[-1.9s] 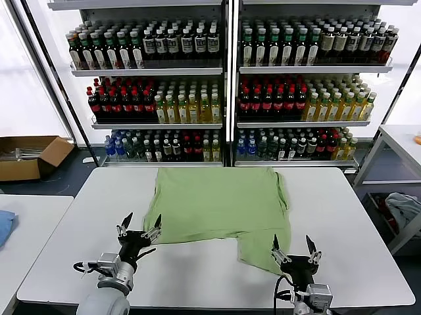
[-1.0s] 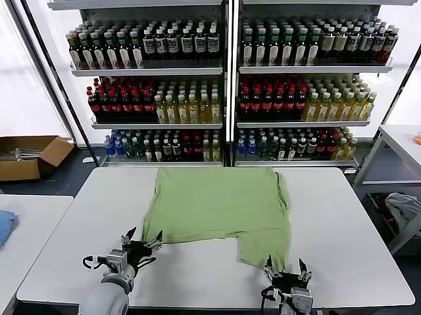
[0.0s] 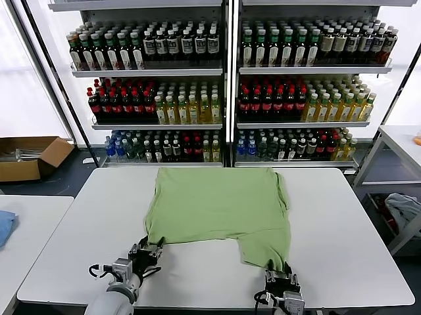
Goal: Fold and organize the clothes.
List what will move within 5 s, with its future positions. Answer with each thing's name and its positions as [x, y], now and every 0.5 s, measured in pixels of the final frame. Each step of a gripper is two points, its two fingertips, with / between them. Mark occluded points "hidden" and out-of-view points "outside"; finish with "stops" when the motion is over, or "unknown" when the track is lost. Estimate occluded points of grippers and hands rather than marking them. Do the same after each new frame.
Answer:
green shirt: [222, 209] [222, 209] [221, 204] [220, 196] [220, 191] stops
robot's left gripper: [147, 241]/[161, 243] [152, 240]/[153, 240] [155, 222]/[156, 222] [158, 197]/[159, 198] [161, 179]/[163, 179] [163, 179]/[166, 179] [149, 180]/[165, 181] [147, 192]/[169, 194] [148, 198]/[170, 200] [147, 200]/[168, 201] [151, 203]/[158, 203]
robot's right gripper: [286, 266]/[274, 265] [282, 264]/[280, 263] [285, 231]/[283, 231] [280, 201]/[279, 201] [276, 180]/[275, 180] [273, 179]/[265, 179] [278, 179]/[258, 176] [294, 194]/[270, 191] [296, 206]/[272, 203] [294, 213]/[275, 211] [285, 217]/[280, 216]

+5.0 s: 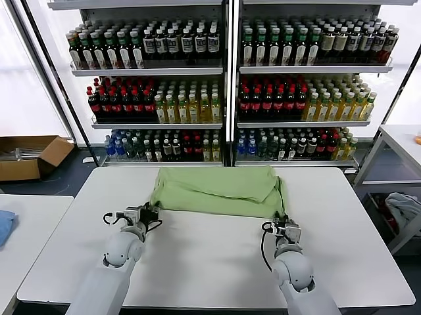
green shirt: [220, 191] [220, 196] [222, 211] [227, 233] [227, 235] [226, 235] [226, 235] [226, 235] [226, 235] [225, 235] [221, 233]
robot's left gripper: [151, 203]/[158, 203] [151, 210]/[153, 211] [150, 225]/[152, 225] [151, 262]/[153, 262] [140, 248]/[159, 251] [141, 203]/[168, 207] [151, 186]/[173, 190] [147, 191]/[169, 195] [147, 196]/[168, 200] [149, 200]/[167, 203] [157, 204]/[162, 205]
robot's right gripper: [285, 217]/[280, 216] [284, 219]/[282, 219] [293, 237]/[291, 237] [308, 273]/[297, 273] [338, 253]/[307, 248] [317, 196]/[288, 197] [296, 172]/[273, 175] [283, 170]/[262, 172] [274, 176]/[254, 179] [270, 182]/[255, 184] [268, 187]/[263, 188]

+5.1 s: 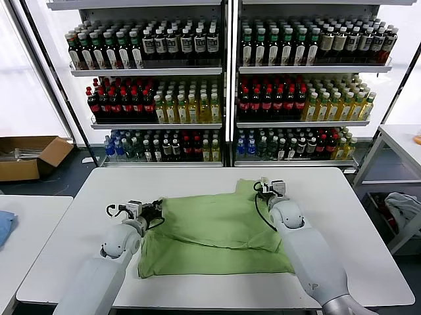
green shirt: [220, 232] [220, 232] [220, 231] [219, 239] [221, 246] [224, 250] [224, 251] [224, 251] [224, 251] [224, 251] [201, 247]
robot's left gripper: [158, 204]/[161, 204] [162, 195]/[163, 195] [158, 192]/[159, 192] [156, 207]/[157, 208] [154, 225]/[156, 225] [156, 233]/[158, 233] [155, 226]/[163, 228] [142, 221]/[165, 226] [137, 234]/[162, 236] [145, 240]/[160, 240] [147, 236]/[149, 236]
robot's right gripper: [267, 188]/[265, 188] [265, 179]/[264, 179] [273, 177]/[271, 177] [287, 203]/[286, 203] [292, 226]/[290, 226] [292, 235]/[290, 235] [292, 245]/[290, 245] [305, 237]/[289, 237] [317, 217]/[286, 216] [314, 213]/[283, 212] [314, 211]/[283, 210]

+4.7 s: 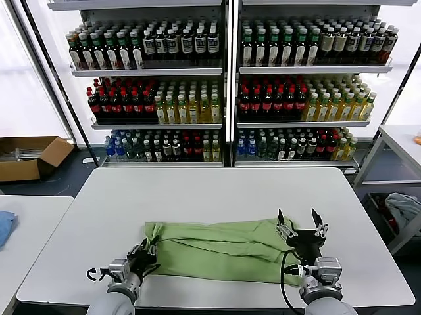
green shirt: [224, 251] [186, 244] [164, 238] [146, 233] [143, 232] [147, 233] stops
robot's left gripper: [149, 240]/[158, 240] [133, 228]/[134, 228] [46, 199]/[48, 199] [85, 201]/[87, 201] [150, 211]/[151, 212] [170, 219]/[172, 220] [182, 229]/[193, 231] [181, 211]/[204, 213] [119, 200]/[144, 201] [105, 213]/[130, 213] [107, 223]/[130, 222]
robot's right gripper: [314, 212]/[283, 211] [313, 209]/[282, 209] [309, 206]/[278, 205] [318, 210]/[287, 209] [328, 219]/[295, 216] [326, 226]/[293, 223] [315, 227]/[283, 225] [307, 226]/[275, 225] [297, 221]/[266, 221] [296, 221]/[265, 221] [294, 223]/[264, 223]

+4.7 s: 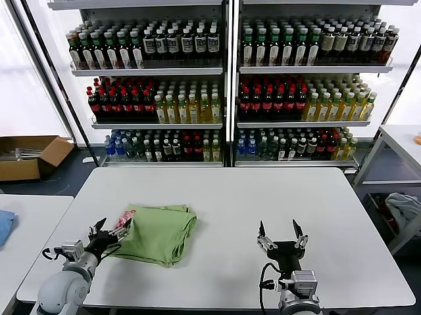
green shirt: [151, 234] [149, 234] [147, 233] [145, 233] [79, 216] [95, 212] [147, 219] [167, 224] [177, 227] [187, 230] [187, 230]
robot's left gripper: [106, 217]/[130, 217] [110, 225]/[132, 224] [121, 227]/[129, 227] [120, 228]/[122, 228] [58, 203]/[60, 203] [67, 192]/[69, 192] [170, 210]/[172, 211] [203, 211]/[209, 213] [192, 200]/[212, 204] [148, 198]/[173, 200] [132, 198]/[157, 199]
robot's right gripper: [295, 222]/[265, 222] [295, 223]/[264, 224] [295, 223]/[264, 224] [296, 222]/[265, 222] [293, 219]/[263, 220] [298, 221]/[268, 221] [309, 228]/[277, 227] [304, 232]/[274, 230] [282, 233]/[255, 229] [240, 229]/[219, 225] [225, 230]/[217, 229]

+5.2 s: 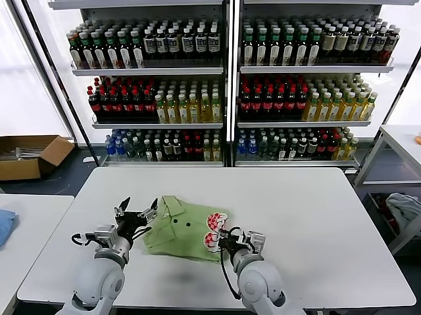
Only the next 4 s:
green shirt: [187, 230] [210, 226] [234, 221] [239, 221] stops
robot's left gripper: [131, 198]/[156, 199] [130, 199]/[156, 199] [138, 203]/[164, 203] [139, 207]/[165, 207] [141, 210]/[167, 211] [138, 208]/[164, 208] [134, 204]/[160, 203] [129, 202]/[156, 200] [131, 205]/[158, 205]
robot's right gripper: [223, 231]/[220, 230] [252, 218]/[250, 217] [281, 212]/[271, 213] [272, 220]/[249, 221] [276, 229]/[252, 227] [286, 224]/[261, 221] [324, 215]/[294, 215] stops

